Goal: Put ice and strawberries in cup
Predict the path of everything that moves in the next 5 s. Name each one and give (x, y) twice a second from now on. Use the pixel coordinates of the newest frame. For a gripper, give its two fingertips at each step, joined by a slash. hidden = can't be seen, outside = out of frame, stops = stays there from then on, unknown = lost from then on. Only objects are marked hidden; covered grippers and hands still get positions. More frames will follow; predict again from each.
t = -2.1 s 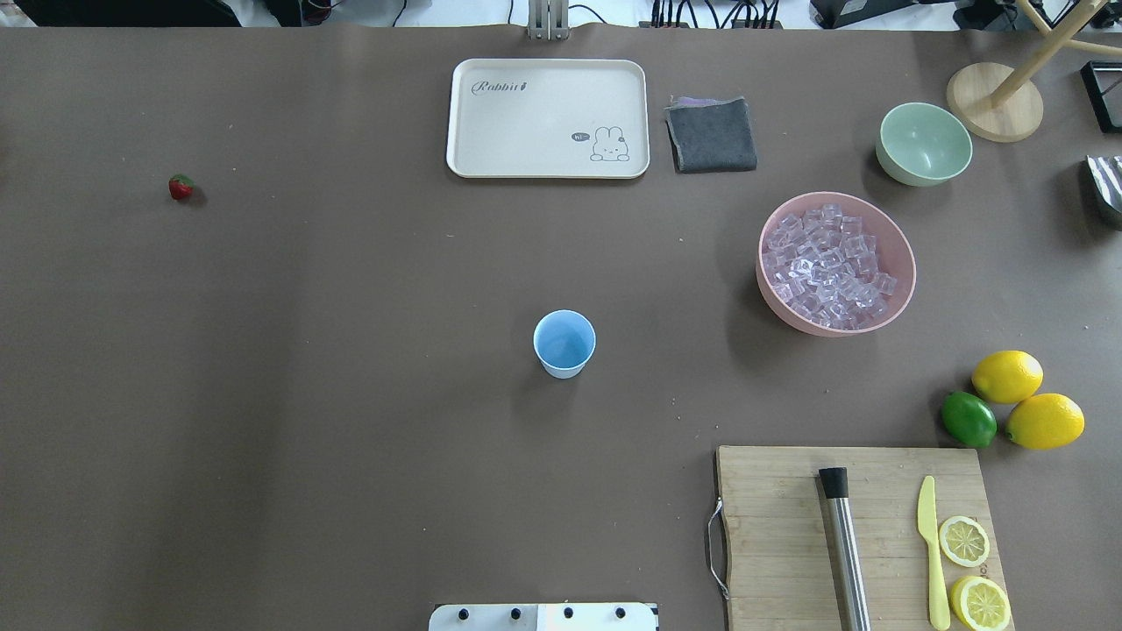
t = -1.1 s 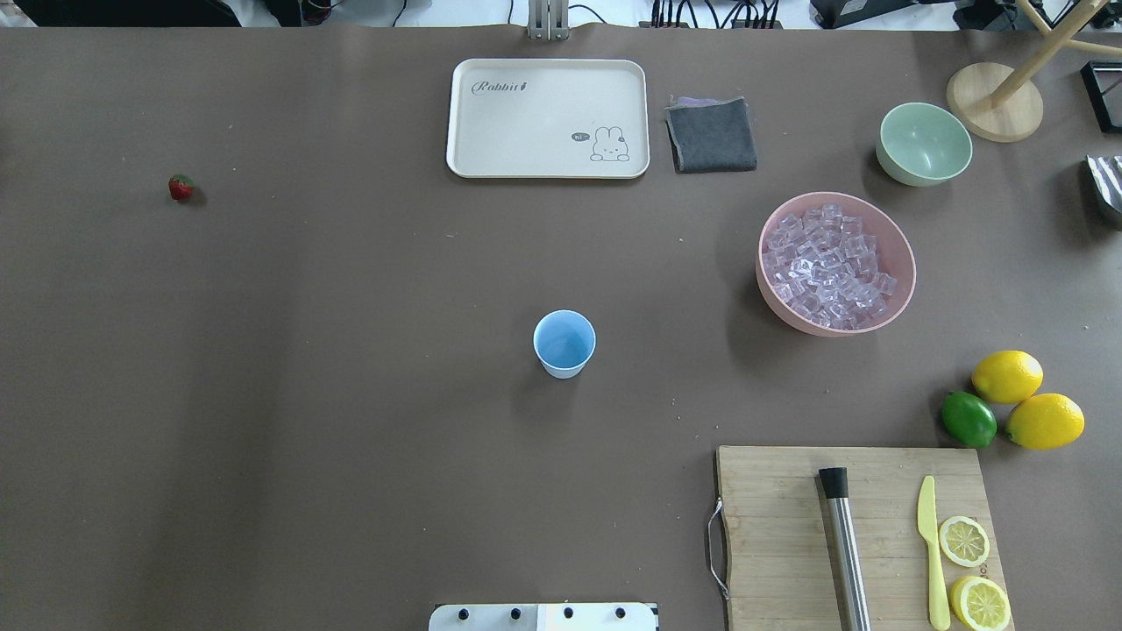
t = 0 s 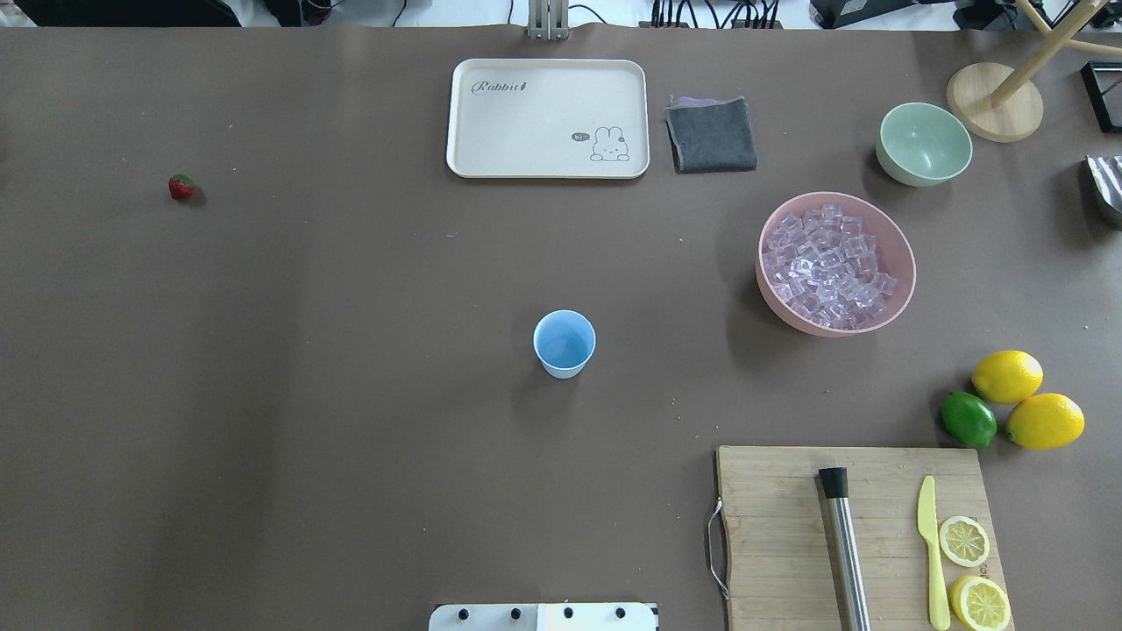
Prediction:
robot's right gripper: outside outside outside outside (971, 246)/(1039, 245) (851, 268)/(918, 274) (816, 302)/(871, 296) (806, 291)/(855, 281) (812, 280)/(847, 267) (809, 278)/(842, 266) (805, 254)/(837, 244)

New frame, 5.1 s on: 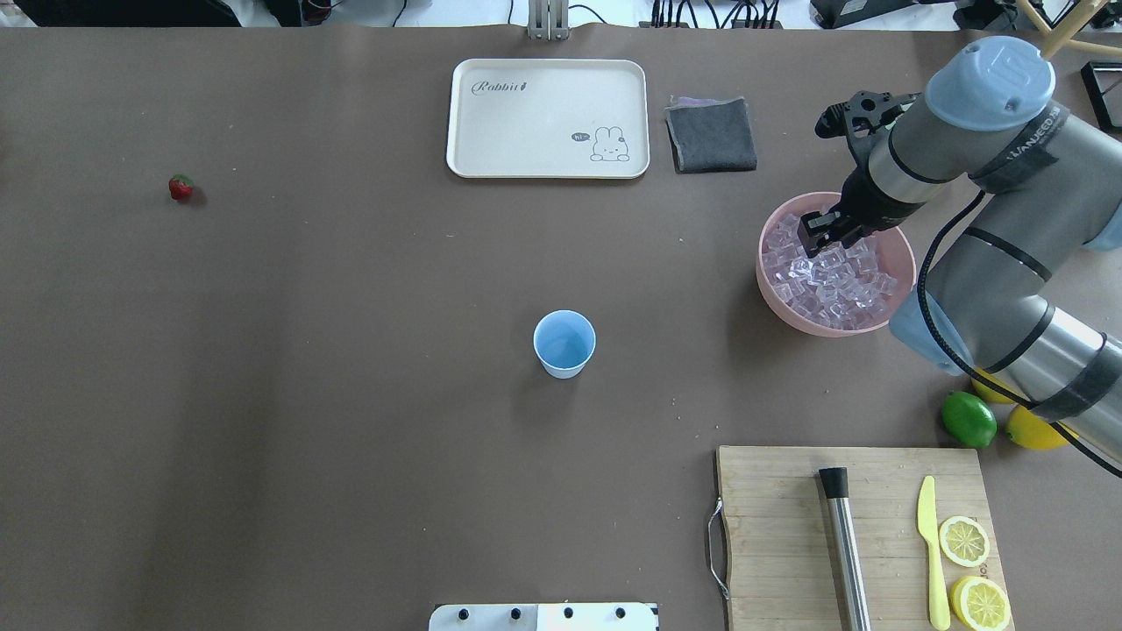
clear ice cube: (841, 294) (841, 294) (841, 294) (841, 294) (841, 294) (841, 294) (841, 294) (841, 294) (826, 278) (796, 258) (672, 290)
robot's right gripper: (806, 250)/(839, 241) (807, 258)/(841, 249) (811, 265)/(844, 257) (815, 276)/(856, 259) (811, 283)/(859, 260) (818, 293)/(860, 273) (823, 297)/(862, 278) (827, 296)/(856, 283) (828, 284)/(858, 271) (776, 260)/(808, 247) (636, 286)/(673, 280)

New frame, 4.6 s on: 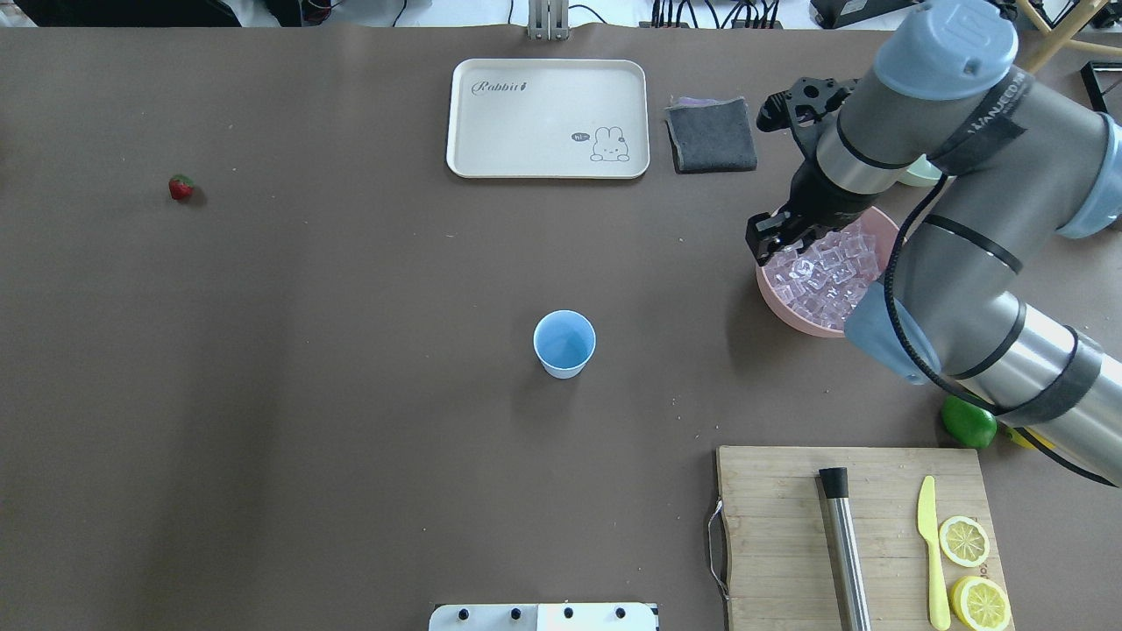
clear ice cube: (782, 256) (655, 295) (583, 332) (570, 341) (568, 345) stops
robot's right gripper: (759, 260)/(792, 248) (618, 293)/(656, 287) (559, 344)/(597, 339) (545, 347)/(582, 342) (542, 348)/(584, 342) (549, 328)/(601, 322) (687, 275)/(735, 266) (798, 284)/(838, 261) (828, 296)/(863, 269) (838, 301)/(870, 273) (834, 308)/(866, 279)

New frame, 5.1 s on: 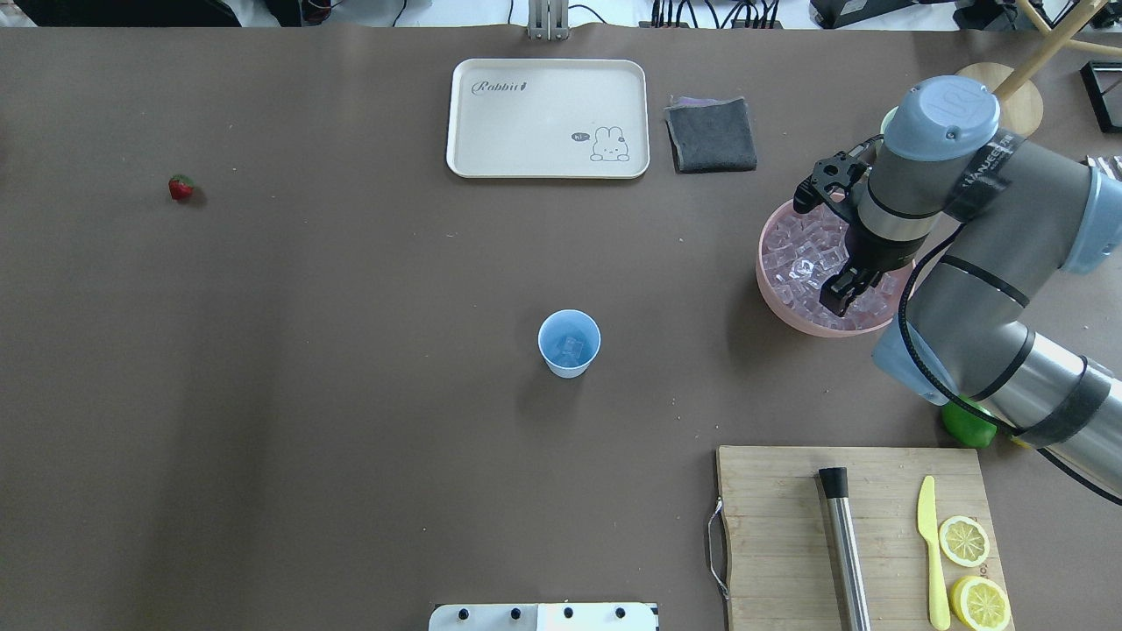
clear ice cube: (854, 300) (854, 300) (854, 300) (829, 284) (720, 297) (603, 324) (571, 340) stops
robot's right gripper: (834, 309)/(865, 281) (838, 310)/(865, 285) (846, 304)/(860, 292) (837, 285)/(851, 273) (707, 293)/(726, 285) (581, 321)/(601, 317) (555, 331)/(576, 327) (543, 330)/(594, 321) (661, 259)/(731, 247) (894, 209)/(956, 186) (1041, 225)/(1102, 199)

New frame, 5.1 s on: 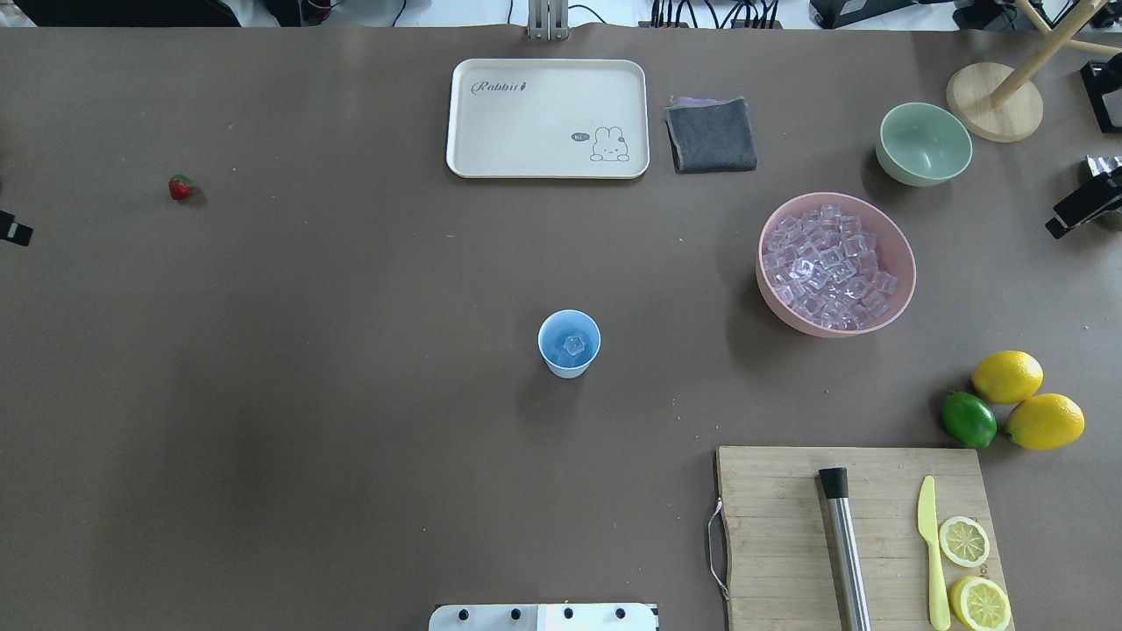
red strawberry: (181, 188) (181, 188) (181, 188) hidden hidden hidden hidden hidden (236, 176) (394, 272) (508, 349)
robot's left gripper: outside/(24, 235) (107, 167)/(161, 190) (151, 171)/(195, 196) (153, 170)/(196, 195) (157, 173)/(196, 193) (162, 175)/(195, 193) (168, 179)/(195, 192) (176, 174)/(194, 182) (219, 150)/(239, 151) (385, 275)/(412, 272) (526, 347)/(552, 344)

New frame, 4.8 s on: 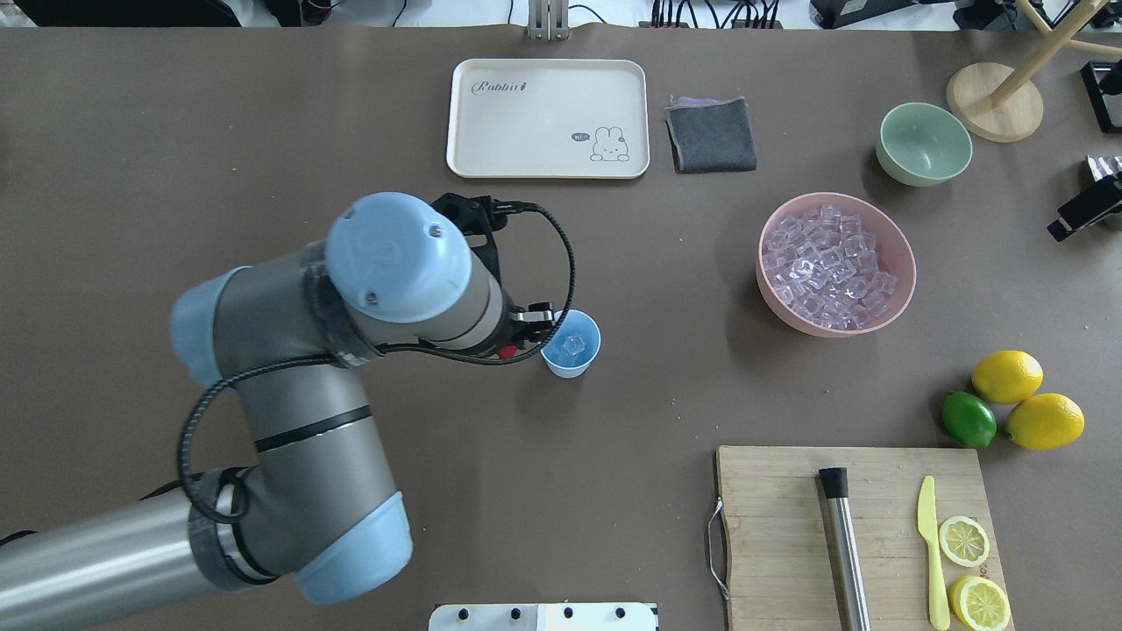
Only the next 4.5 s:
red strawberry: (508, 349) hidden hidden hidden (558, 345) stops
robot's left gripper: (488, 344)/(515, 340) (561, 345)/(587, 341) (552, 341)/(579, 338) (504, 322)/(574, 316) (269, 189)/(348, 204) outside outside outside outside outside
robot's right gripper: (1055, 232)/(1116, 206) (1059, 235)/(1119, 209) (1062, 238)/outside (1074, 237)/outside (1098, 243)/outside outside outside outside outside outside

